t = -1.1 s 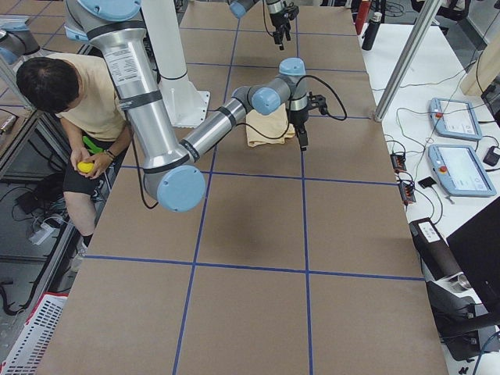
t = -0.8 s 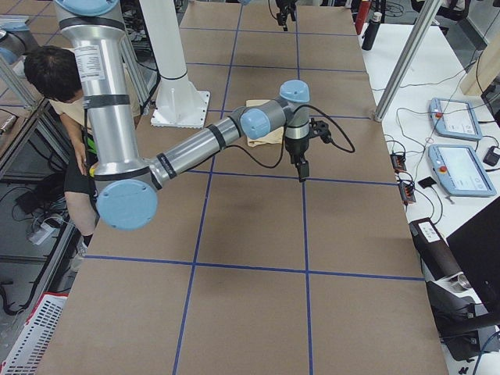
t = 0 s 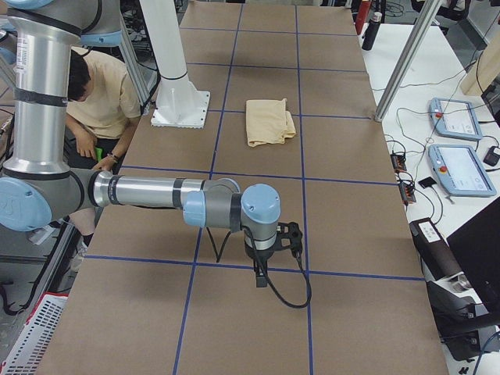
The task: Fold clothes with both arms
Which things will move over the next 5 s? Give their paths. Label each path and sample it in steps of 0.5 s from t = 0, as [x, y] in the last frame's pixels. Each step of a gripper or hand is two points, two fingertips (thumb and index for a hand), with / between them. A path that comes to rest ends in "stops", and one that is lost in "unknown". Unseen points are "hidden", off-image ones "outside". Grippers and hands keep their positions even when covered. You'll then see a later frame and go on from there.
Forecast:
green-handled reacher stick: [102, 175] [92, 167] [83, 159] [77, 152] [80, 150] [81, 148] hidden hidden hidden hidden [75, 217]
hand on the left: [95, 155]/[91, 159] outside outside outside outside outside outside outside outside outside [87, 163]/[80, 170]
robot's right gripper: [258, 253]/[261, 281] [259, 252]/[258, 281] [260, 240]/[260, 267] stops

